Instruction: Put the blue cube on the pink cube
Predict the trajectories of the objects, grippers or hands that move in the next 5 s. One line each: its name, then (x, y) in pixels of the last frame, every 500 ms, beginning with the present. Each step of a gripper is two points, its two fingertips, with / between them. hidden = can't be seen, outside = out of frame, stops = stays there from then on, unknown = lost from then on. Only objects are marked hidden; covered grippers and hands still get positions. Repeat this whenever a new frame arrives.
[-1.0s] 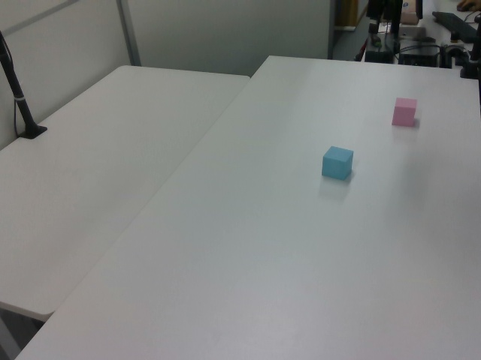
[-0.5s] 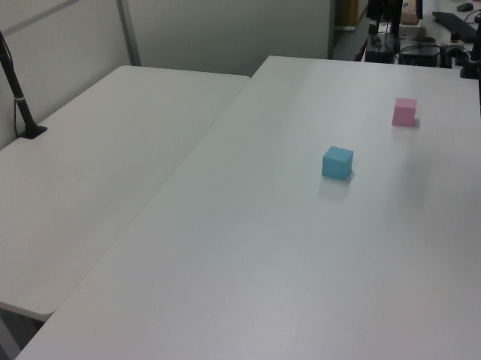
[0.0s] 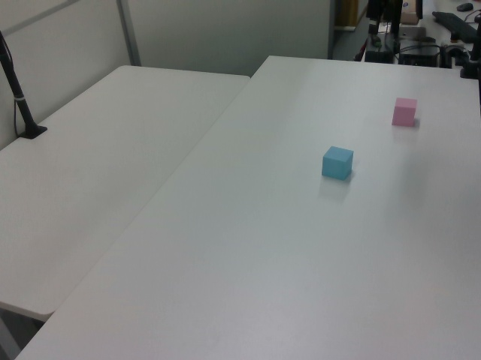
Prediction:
blue cube: (337, 163) (337, 163) (337, 163) (337, 163) (337, 163) (337, 163) (337, 163) (336, 165) (352, 129) (384, 89) (402, 81)
gripper: (386, 22)/(373, 35) (386, 22)/(373, 35) (389, 24)/(379, 37) (382, 48)/(378, 62) (363, 108)/(353, 123) (351, 132)/(339, 148) (348, 147)/(338, 164) (344, 155)/(334, 170) (350, 130)/(344, 139) (394, 77)/(391, 83) (407, 76)/(405, 83)

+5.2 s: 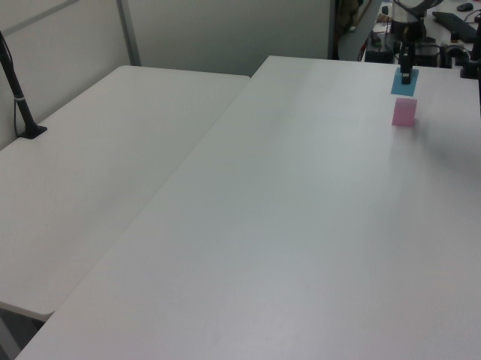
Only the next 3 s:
blue cube: (404, 82) (414, 86) (411, 89) stops
gripper: (409, 77)/(407, 84) (418, 80)/(417, 87) (415, 84)/(413, 91) (415, 80)/(412, 92) (416, 69)/(410, 81) (416, 28)/(403, 37) (401, 21)/(385, 28)

